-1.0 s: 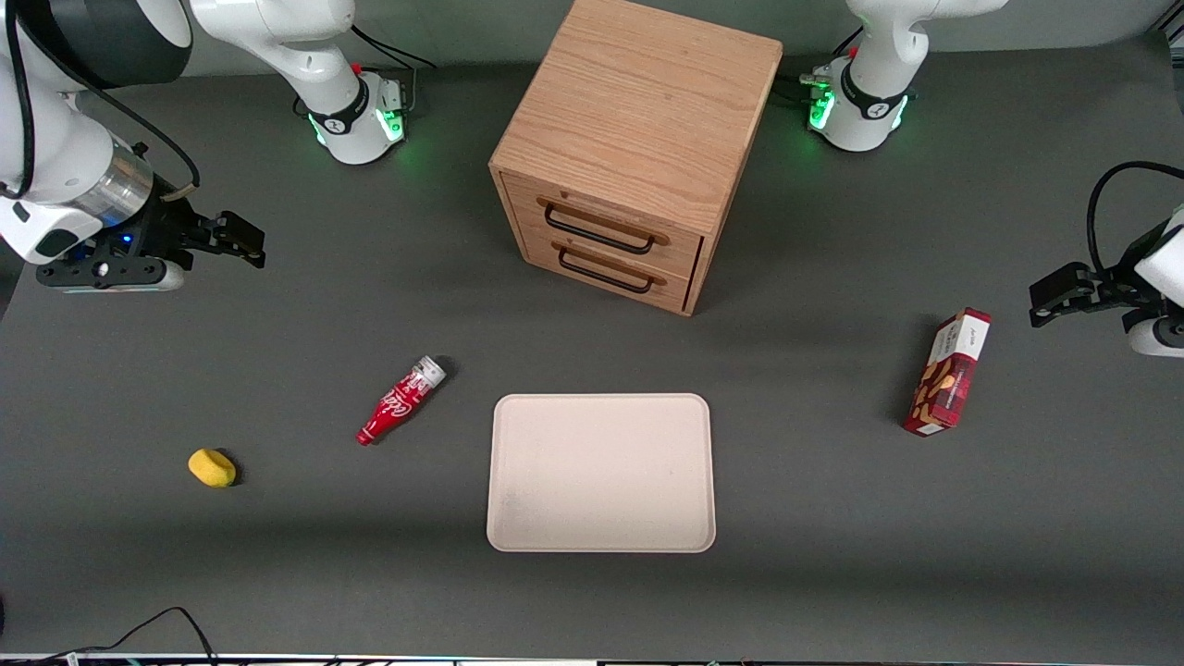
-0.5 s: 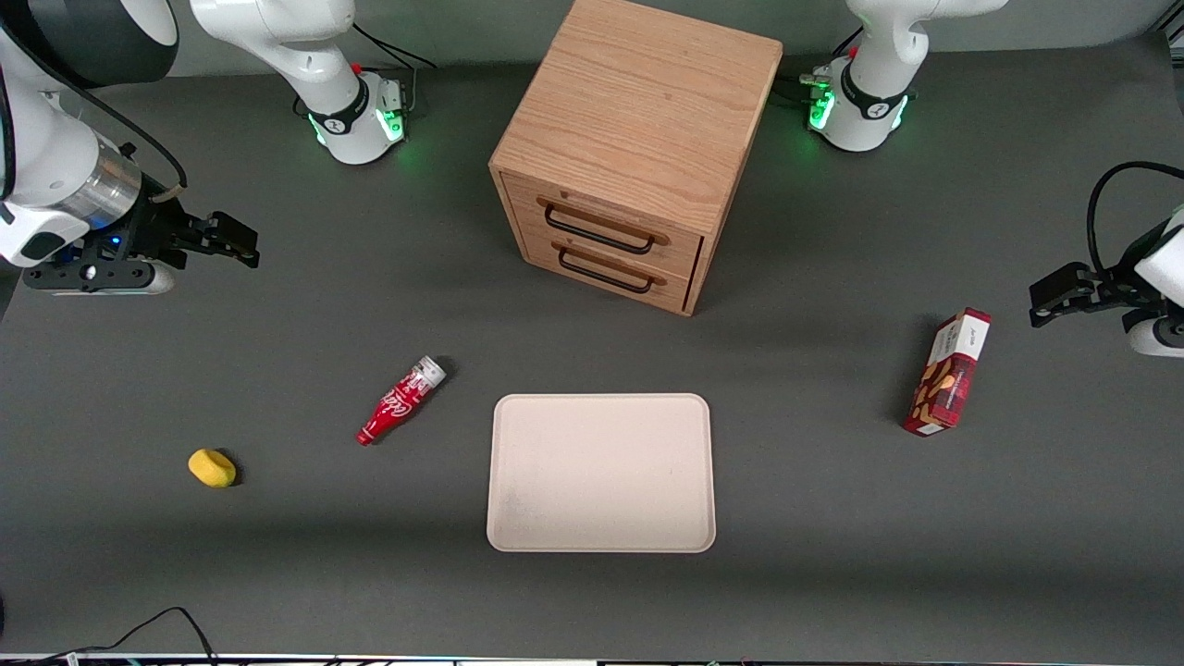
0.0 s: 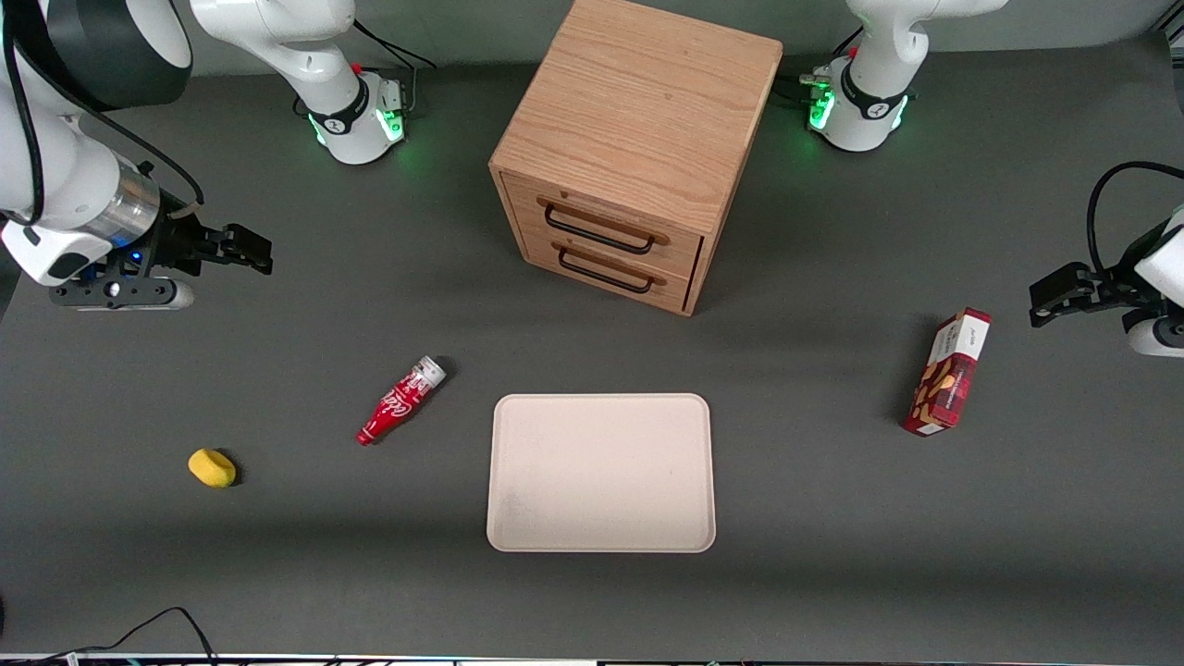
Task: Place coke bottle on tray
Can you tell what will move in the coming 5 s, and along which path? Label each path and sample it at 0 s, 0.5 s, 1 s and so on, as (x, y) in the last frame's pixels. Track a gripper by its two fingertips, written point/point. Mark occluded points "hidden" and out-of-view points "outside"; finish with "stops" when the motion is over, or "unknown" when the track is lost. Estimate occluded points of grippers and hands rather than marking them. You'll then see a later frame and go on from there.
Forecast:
red coke bottle: (403, 400) (403, 400) (403, 400) (403, 400) (403, 400) (403, 400) (403, 400) (399, 394) (387, 398) (340, 374) (301, 355)
gripper: (203, 270)/(269, 268) (264, 300)/(325, 309) (348, 346)/(403, 361) (387, 361)/(432, 384) (385, 365)/(421, 396) (382, 366)/(413, 400) (385, 365)/(415, 400) (392, 375)/(415, 404) (391, 384)/(408, 405) (347, 365)/(369, 388) (286, 323)/(314, 349)

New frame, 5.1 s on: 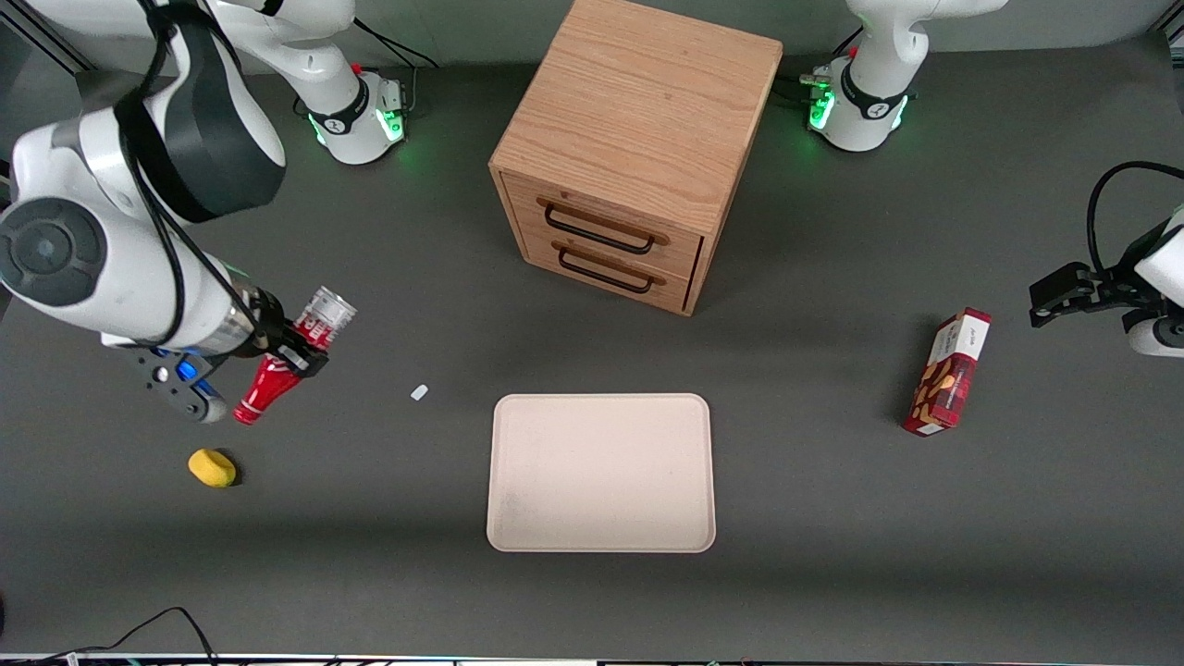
red coke bottle: (296, 353) (394, 401) (476, 444) (510, 463) (517, 472) stops
gripper: (293, 331)/(322, 357) (384, 381)/(420, 391) (466, 429)/(499, 433) (498, 450)/(529, 451) (502, 462)/(532, 462) (500, 465)/(530, 465) (489, 472)/(534, 472) (486, 472)/(536, 473) (486, 472)/(536, 473) (481, 466)/(532, 467) (474, 453)/(526, 455)

